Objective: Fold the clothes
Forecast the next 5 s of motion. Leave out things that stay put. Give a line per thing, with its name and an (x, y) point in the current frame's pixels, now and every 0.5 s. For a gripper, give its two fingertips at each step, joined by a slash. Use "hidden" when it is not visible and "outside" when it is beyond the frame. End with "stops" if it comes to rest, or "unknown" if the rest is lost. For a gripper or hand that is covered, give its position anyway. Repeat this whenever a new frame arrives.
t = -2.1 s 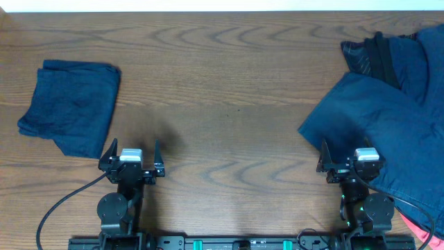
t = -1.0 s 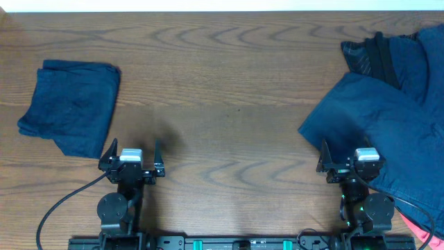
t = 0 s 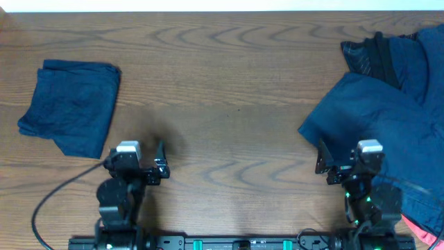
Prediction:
navy blue shorts: (397, 128) (397, 128) (397, 128) (398, 128) (399, 128) (337, 108) (306, 108) (295, 111) (295, 111) (295, 112) (286, 110)
robot's left gripper: (127, 143)/(162, 143) (130, 143)/(164, 140) (132, 147)/(166, 142) (133, 147)/(166, 142) (133, 147)/(166, 142) (133, 147)/(166, 142) (133, 145)/(166, 140) (166, 147)/(194, 136) (226, 165)/(254, 156) (261, 175)/(281, 165) (255, 176)/(255, 176)
robot's right gripper: (321, 139)/(358, 137) (316, 128)/(351, 129) (307, 134)/(339, 134) (301, 130)/(326, 127) (319, 137)/(319, 137) (243, 64)/(244, 64) (227, 87)/(260, 76) (316, 85)/(357, 87) (324, 93)/(365, 97) stops

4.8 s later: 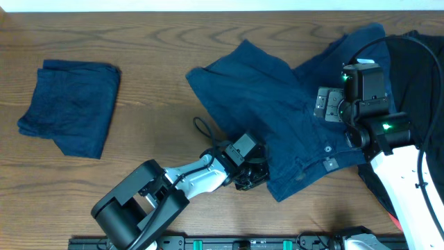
navy blue shorts: (296, 112) (272, 107) (220, 99) (219, 99) (219, 99) (219, 99) (213, 104) (204, 116) (202, 122) (201, 128) (200, 130)
robot's left gripper: (268, 179)/(269, 178) (199, 138)/(199, 137) (155, 132)/(173, 108) (210, 163)/(231, 152) (234, 176)/(254, 166) (235, 171)/(255, 162) (237, 173)/(238, 173) (177, 184)/(177, 184) (172, 188)/(173, 188) (170, 196)/(170, 195) (160, 202)/(177, 193)
robot's right gripper: (323, 95)/(364, 100) (331, 101)/(372, 107) (339, 109)/(380, 117) (339, 112)/(380, 120) (343, 113)/(384, 123) (343, 114)/(384, 123) (343, 116)/(384, 126) (321, 129)/(358, 137) (294, 158)/(322, 171) (303, 164)/(309, 169) (307, 171)/(307, 171)

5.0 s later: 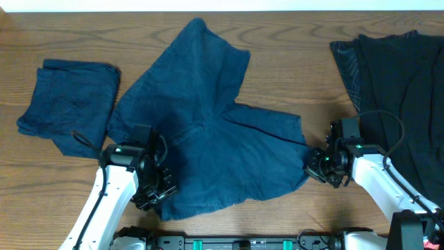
navy blue shorts: (200, 130) (200, 130) (200, 130) (206, 120) (218, 108) (221, 106) (220, 107) (219, 108) (219, 116) (236, 134) (235, 118)
robot's left gripper: (160, 202)/(177, 193) (158, 212)/(179, 198) (177, 205)/(188, 193) (188, 174)/(195, 167) (184, 156)/(191, 151) (166, 180)/(183, 168) (168, 189)/(186, 170) (175, 176)/(175, 175) (173, 187)/(174, 186) (183, 195)/(184, 195) (159, 163)/(159, 162)
robot's right gripper: (307, 171)/(307, 171) (309, 165)/(309, 165) (309, 164)/(309, 164) (312, 156)/(312, 156) (316, 157)/(316, 157) (318, 157)/(318, 157) (318, 157)/(318, 157) (318, 156)/(318, 156) (335, 149)/(335, 149) (367, 134)/(367, 134) (333, 79)/(333, 79)

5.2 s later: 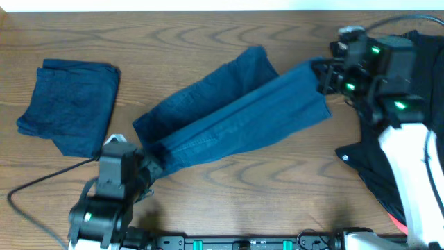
navy blue shorts: (234, 112) (221, 114) (217, 113) (216, 112) (216, 112) (216, 112) (222, 119) (231, 129) stops
robot's left gripper: (153, 158)/(154, 157) (147, 136)/(147, 136) (143, 133)/(143, 132) (131, 143)/(142, 123) (107, 124)/(118, 101) (143, 135)/(158, 118) (158, 156)/(174, 141) (159, 159)/(177, 147) (127, 150)/(158, 135) (137, 152)/(167, 139) (144, 154)/(172, 142)
robot's right gripper: (311, 61)/(311, 61) (287, 58)/(287, 58) (275, 55)/(275, 55) (261, 53)/(283, 49) (284, 74)/(285, 74) (271, 83)/(276, 83) (292, 106)/(292, 106) (321, 127)/(321, 127) (315, 106)/(334, 109) (308, 106)/(327, 108) (308, 107)/(327, 109)

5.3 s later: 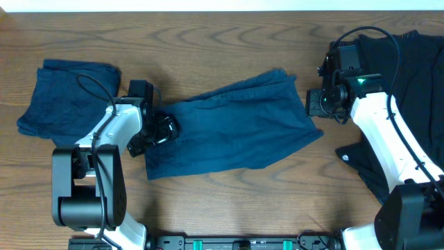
navy blue shorts: (230, 128) (230, 126) (230, 126) (230, 126) (230, 126) (221, 130) (212, 133) (202, 137) (198, 137) (206, 131) (216, 127)
robot's left gripper: (145, 149)/(173, 137) (143, 146)/(172, 136) (137, 147)/(165, 134) (145, 141)/(167, 130) (161, 138)/(164, 137) (161, 155)/(162, 154) (149, 130)/(150, 129) (161, 122)/(162, 122) (158, 116)/(159, 116) (163, 105)/(164, 105) (193, 98)/(194, 98)
robot's right gripper: (308, 107)/(327, 109) (308, 107)/(327, 109) (308, 107)/(327, 109) (308, 108)/(327, 110) (308, 108)/(327, 110) (310, 106)/(311, 106) (243, 113)/(243, 113) (186, 146)/(186, 146) (196, 136)/(196, 136) (254, 129)/(254, 129) (260, 142)/(261, 142)

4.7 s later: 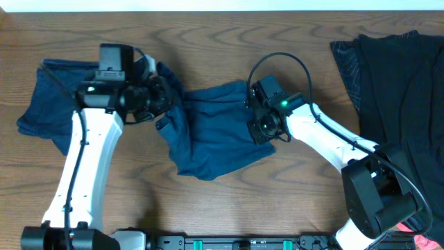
navy blue shorts: (212, 128) (219, 127) (223, 129) (223, 129) (223, 129) (223, 129) (223, 131) (225, 136) (227, 140) stops
robot's left gripper: (176, 99)/(176, 98) (205, 101)/(205, 101) (228, 112)/(229, 111) (233, 118)/(240, 115) (218, 121)/(234, 115) (180, 113)/(198, 105) (179, 98)/(199, 90) (178, 121)/(195, 116) (167, 153)/(181, 151) (171, 109)/(200, 105) (187, 109)/(212, 115)
robot's right gripper: (258, 134)/(258, 134) (260, 141)/(260, 141) (260, 142)/(260, 142) (260, 142)/(260, 142) (265, 146)/(265, 145) (270, 116)/(272, 116) (245, 157)/(246, 156) (261, 163)/(261, 163) (277, 132)/(277, 132) (280, 121)/(285, 120) (279, 138)/(288, 138)

